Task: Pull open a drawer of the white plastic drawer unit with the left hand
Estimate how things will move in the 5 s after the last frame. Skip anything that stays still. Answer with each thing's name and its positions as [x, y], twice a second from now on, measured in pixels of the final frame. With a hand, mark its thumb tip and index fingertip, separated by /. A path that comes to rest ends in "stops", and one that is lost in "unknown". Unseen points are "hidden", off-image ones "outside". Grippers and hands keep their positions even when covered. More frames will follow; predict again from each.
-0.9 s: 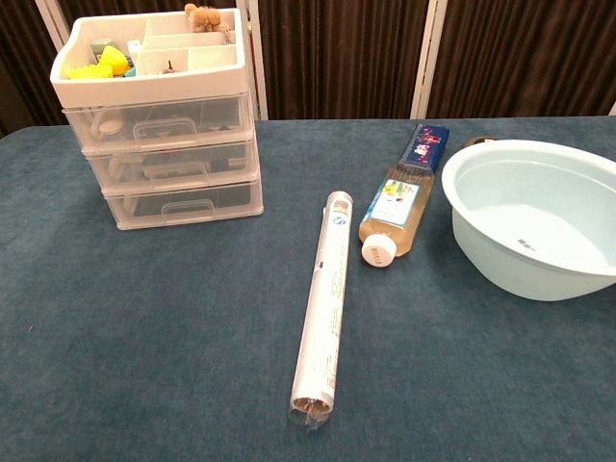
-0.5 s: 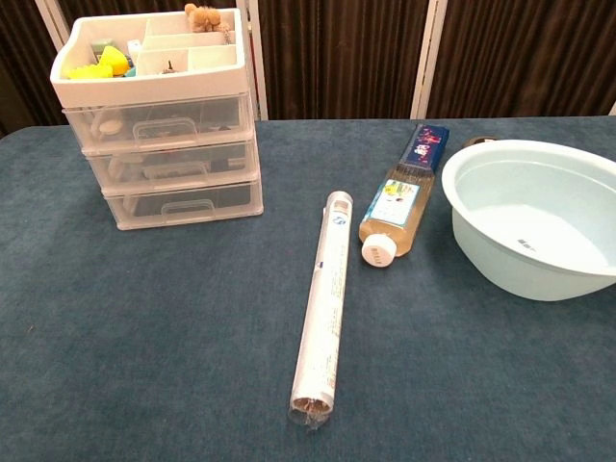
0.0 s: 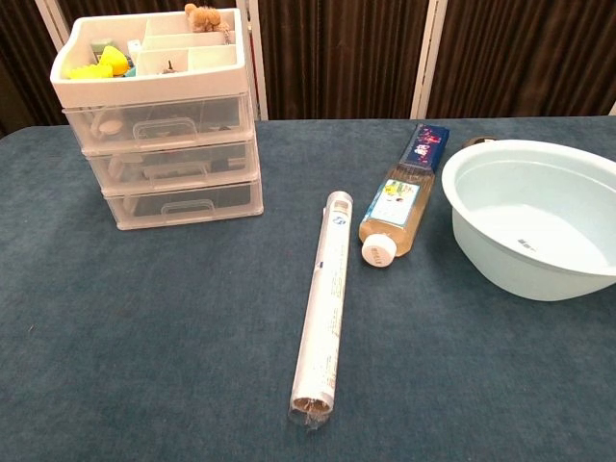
white plastic drawer unit: [162, 117] [162, 117] [162, 117] [162, 117] [164, 117] [170, 119] [172, 122] stops
clear plastic drawer with white disc: [161, 117] [161, 117] [161, 117] [161, 117] [163, 116] [170, 117] [172, 121] [172, 126] stops
left robot hand: outside outside [154, 170]/[168, 149] [173, 160]/[180, 139] [190, 151]/[193, 132] [200, 152]/[207, 136] [197, 159]/[211, 143] [175, 173]/[195, 156] [155, 185]/[188, 168] [134, 138]/[172, 120] [124, 102]/[159, 86]

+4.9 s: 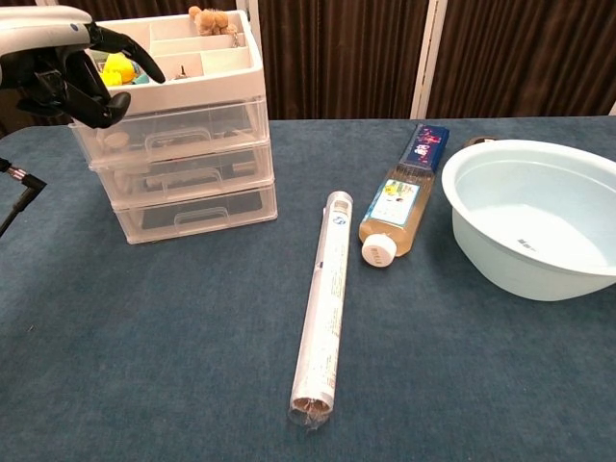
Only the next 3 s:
clear plastic drawer with white disc: [172, 126] [172, 126] [173, 129] [188, 138] [199, 150] [207, 161] [205, 166]
left robot hand: [126, 97]/[162, 80] [115, 121]/[148, 110] [111, 151]/[141, 142] [123, 153]/[157, 154] [134, 169]/[172, 169] [135, 191]/[178, 166] [105, 227]/[151, 103]

